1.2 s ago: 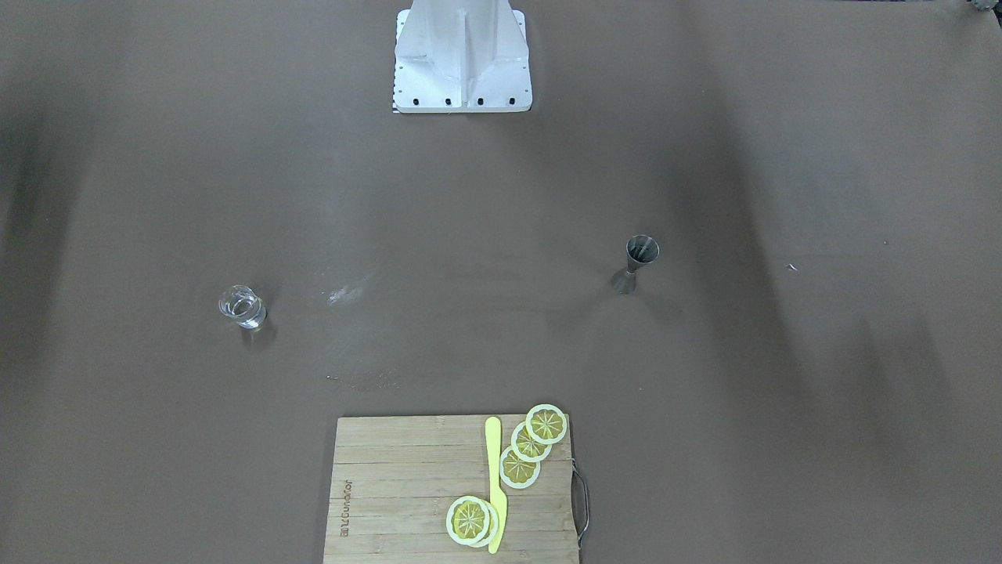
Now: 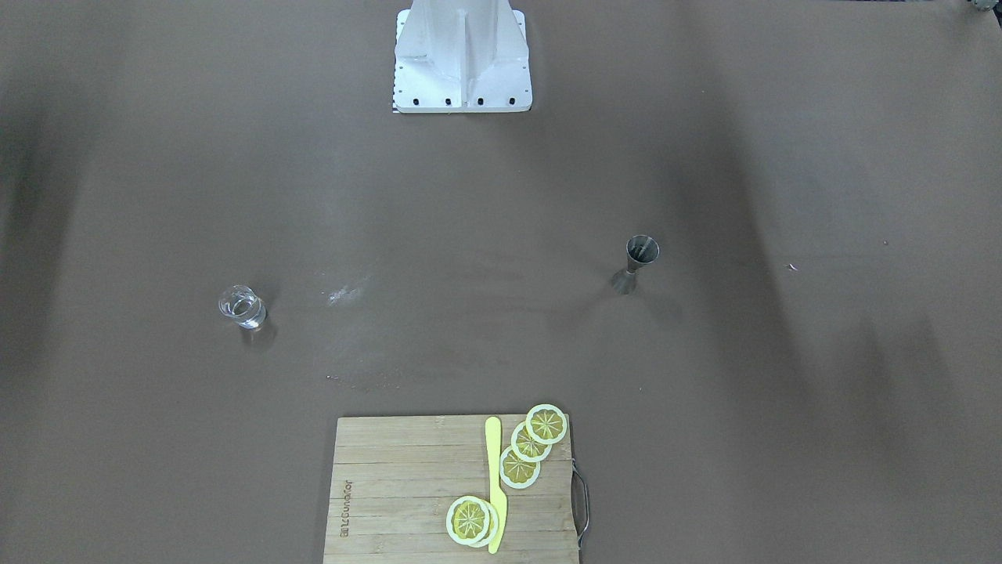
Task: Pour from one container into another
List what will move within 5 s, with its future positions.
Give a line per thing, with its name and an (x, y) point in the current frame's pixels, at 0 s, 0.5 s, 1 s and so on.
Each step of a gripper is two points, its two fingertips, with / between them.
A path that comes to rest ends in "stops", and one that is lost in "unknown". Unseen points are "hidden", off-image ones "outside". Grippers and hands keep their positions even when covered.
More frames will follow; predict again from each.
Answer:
robot's left gripper: outside outside outside outside outside outside outside/(972, 215) (964, 231)/(920, 207) (960, 229)/(916, 206) (959, 212)/(917, 192) (959, 206)/(918, 188)
robot's right gripper: outside outside outside outside outside outside outside outside outside outside (29, 304)/outside

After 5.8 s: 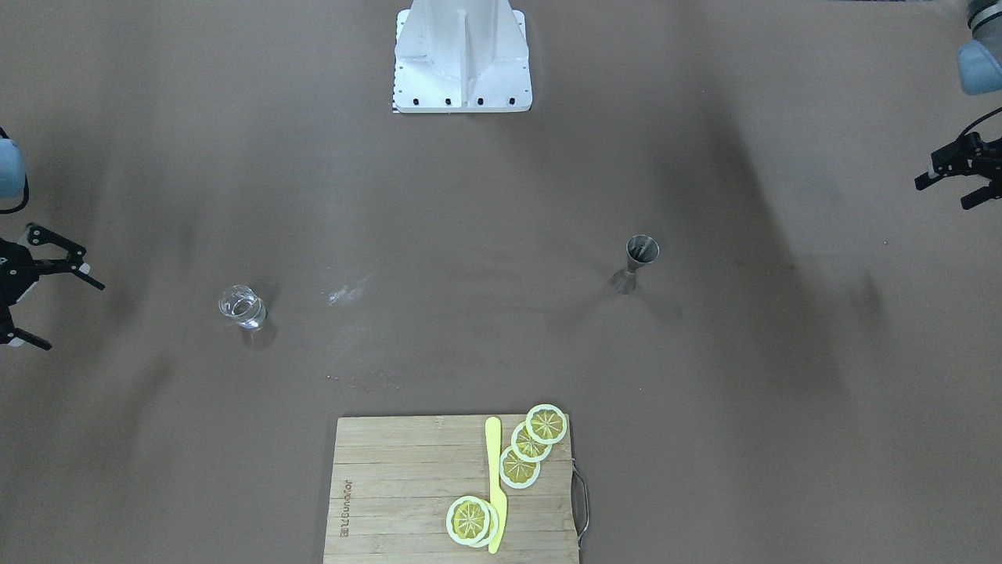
robot's left gripper: (960, 205)/(918, 187) (960, 207)/(918, 189) (960, 208)/(918, 190) (960, 208)/(918, 190) (960, 207)/(918, 189) (960, 207)/(918, 189) (960, 207)/(918, 189) (957, 212)/(912, 189) (923, 224)/(877, 200) (863, 239)/(816, 214) (785, 240)/(740, 207)
robot's right gripper: (114, 286)/(67, 342) (164, 278)/(130, 334) (181, 287)/(158, 340) (206, 300)/(186, 352) (218, 284)/(203, 337) (227, 274)/(216, 326) (232, 274)/(223, 325) (237, 279)/(228, 331) (240, 280)/(231, 331) (246, 280)/(238, 331) (253, 283)/(245, 332)

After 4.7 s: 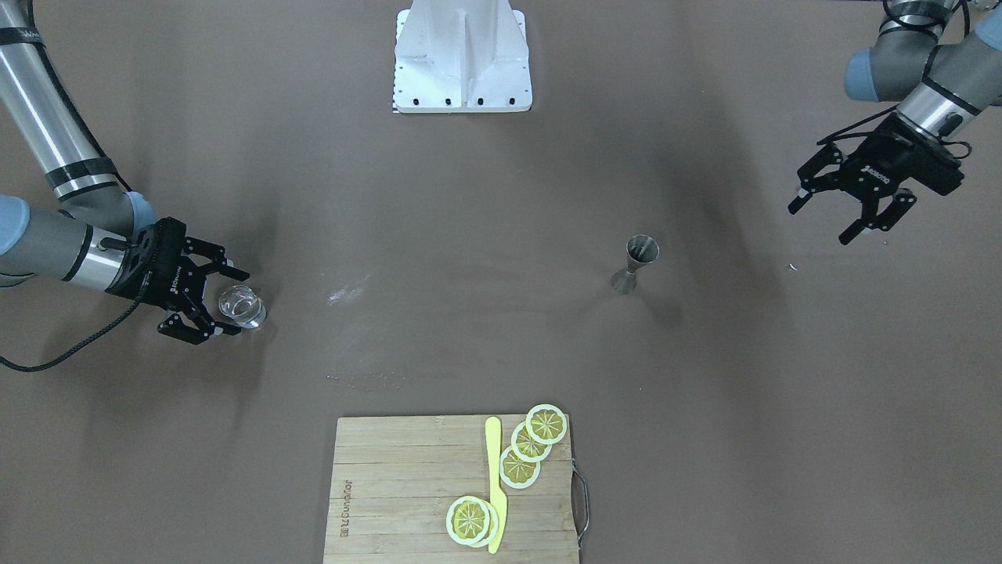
small clear glass cup: (243, 309) (243, 309) (243, 309) (244, 307) (244, 306) (237, 307) (225, 310) (210, 314) (200, 317) (191, 320) (182, 322)
robot's left gripper: (833, 242)/(786, 213) (758, 240)/(713, 207) (728, 246)/(680, 218) (708, 249)/(656, 225) (712, 232)/(659, 215) (723, 204)/(667, 196) (694, 205)/(642, 195) (691, 215)/(644, 211) (691, 217)/(643, 215) (682, 234)/(634, 235) (689, 245)/(638, 251)
robot's right gripper: (249, 281)/(241, 331) (255, 285)/(248, 332) (257, 289)/(251, 329) (260, 297)/(256, 324) (260, 298)/(255, 325) (253, 302)/(248, 330) (241, 307)/(234, 335) (229, 309)/(221, 338) (209, 317)/(198, 347) stops

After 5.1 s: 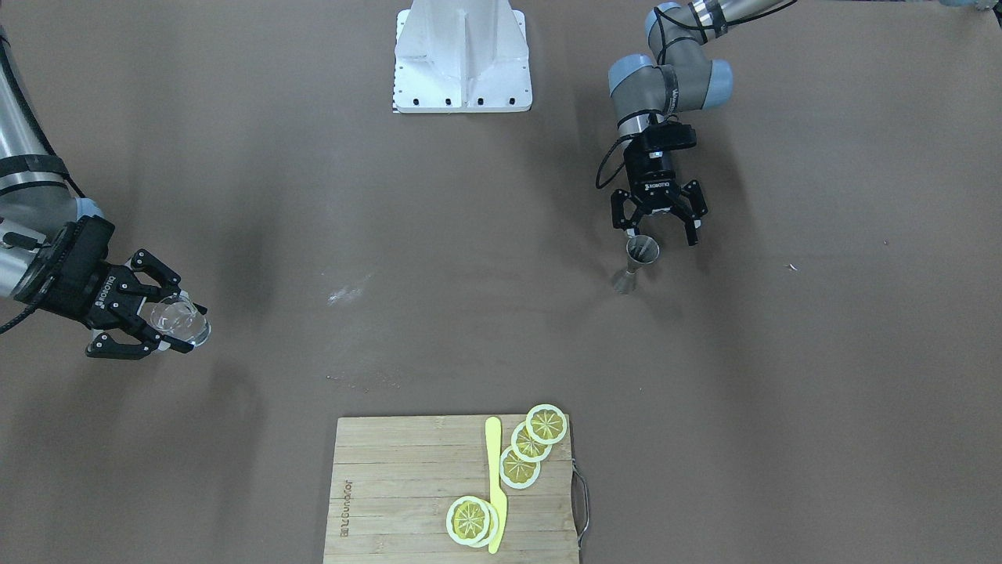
small clear glass cup: (180, 323) (174, 324) (170, 325) (166, 326) (169, 330) (175, 335) (182, 339) (190, 344) (204, 329) (220, 310) (251, 290)
steel jigger: (634, 263) (634, 263) (634, 263) (634, 263) (635, 263) (622, 261) (605, 257) (589, 254) (550, 247) (505, 238) (475, 240)
robot's left gripper: (693, 247)/(642, 254) (688, 249)/(637, 256) (665, 260)/(615, 267) (670, 269)/(625, 277) (669, 275)/(630, 282) (647, 283)/(635, 285) (628, 282)/(616, 284) (605, 276)/(591, 278) (552, 276)/(538, 276) (514, 263)/(500, 262) (487, 256)/(473, 255)
robot's right gripper: (206, 317)/(194, 349) (200, 319)/(188, 351) (196, 316)/(184, 348) (193, 320)/(180, 352) (197, 324)/(184, 357) (198, 325)/(186, 358) (198, 329)/(185, 362) (216, 339)/(203, 374) (233, 327)/(221, 363) (249, 304)/(239, 340) (276, 281)/(269, 318)

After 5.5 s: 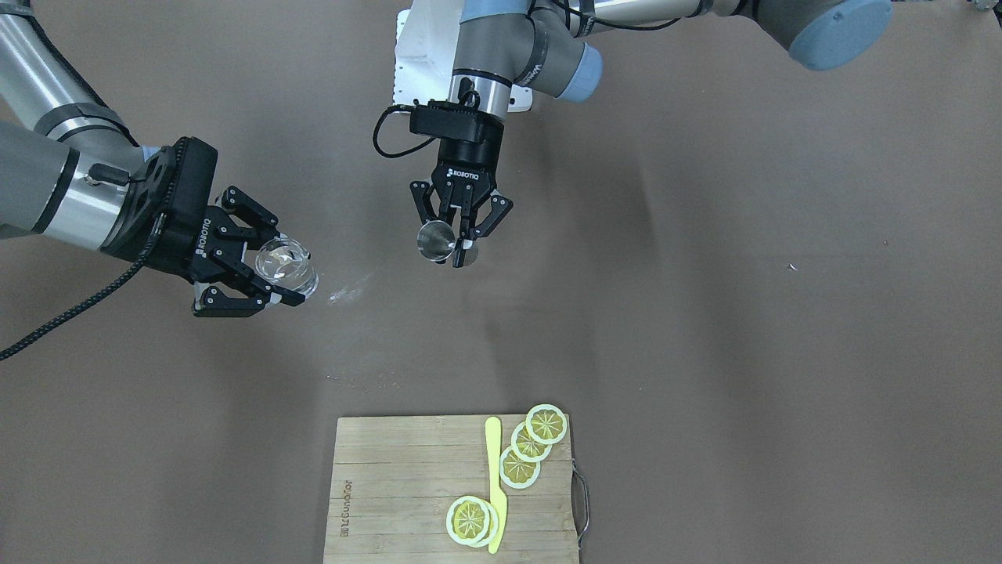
small clear glass cup: (286, 269) (305, 266) (323, 262) (339, 258) (348, 256) (357, 253) (363, 253) (366, 253) stops
steel jigger: (446, 244) (443, 250) (441, 256) (437, 259) (434, 257) stops
robot's left gripper: (457, 268)/(443, 265) (456, 275)/(442, 271) (454, 284)/(440, 281) (447, 281)/(434, 277) (435, 275)/(422, 271) stops
robot's right gripper: (312, 264)/(308, 300) (324, 253)/(321, 290) (344, 251)/(343, 287) (356, 255)/(356, 291) (366, 259)/(366, 294) (372, 253)/(373, 288) (383, 248)/(385, 281) (384, 248)/(386, 281) (383, 251)/(385, 284) (381, 254)/(383, 288) (377, 258)/(379, 292)

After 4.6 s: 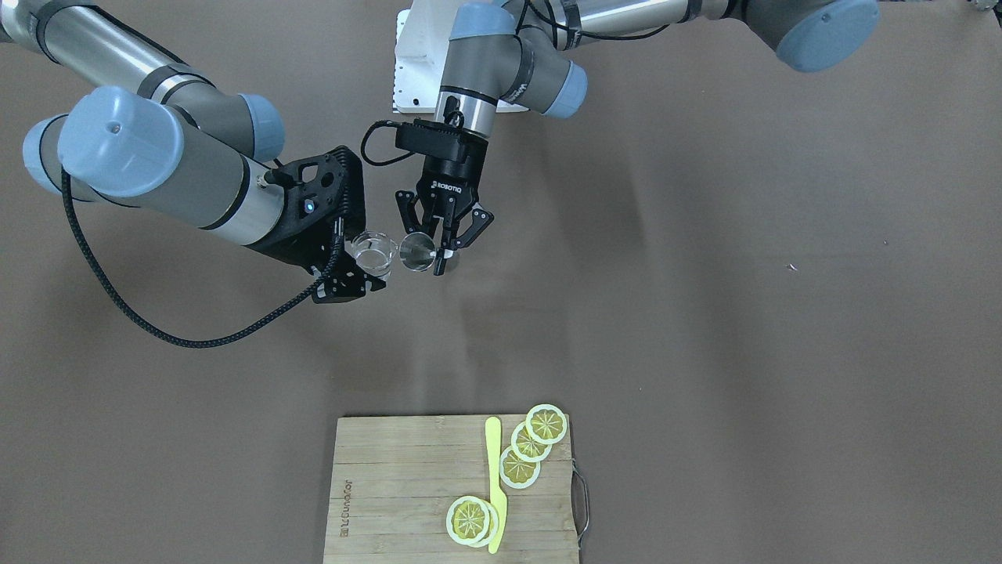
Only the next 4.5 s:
small clear glass cup: (370, 255) (373, 259) (376, 262) (380, 262) (386, 259) (391, 257) (383, 255) stops

